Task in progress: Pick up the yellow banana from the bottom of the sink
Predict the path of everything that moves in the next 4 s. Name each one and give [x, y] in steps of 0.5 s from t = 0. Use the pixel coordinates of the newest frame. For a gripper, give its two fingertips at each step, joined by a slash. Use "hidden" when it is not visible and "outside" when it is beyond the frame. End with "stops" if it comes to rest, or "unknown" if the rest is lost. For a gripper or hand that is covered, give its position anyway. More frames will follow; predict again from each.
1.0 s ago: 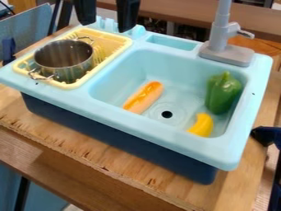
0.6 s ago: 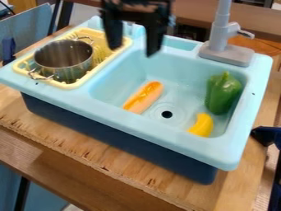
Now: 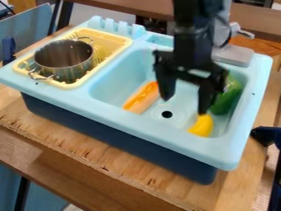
yellow banana: [199, 130] [199, 130] [199, 130] [199, 130] [199, 130] [194, 125] [175, 117] [169, 114] [162, 112]
black robot gripper: [167, 100]/[202, 114] [158, 116]/[194, 128] [165, 113]/[200, 120] [176, 120]/[208, 126] [188, 129]/[218, 136] [188, 123]/[209, 132] [178, 111]/[198, 122] [171, 109]/[191, 118] [164, 106]/[183, 114]

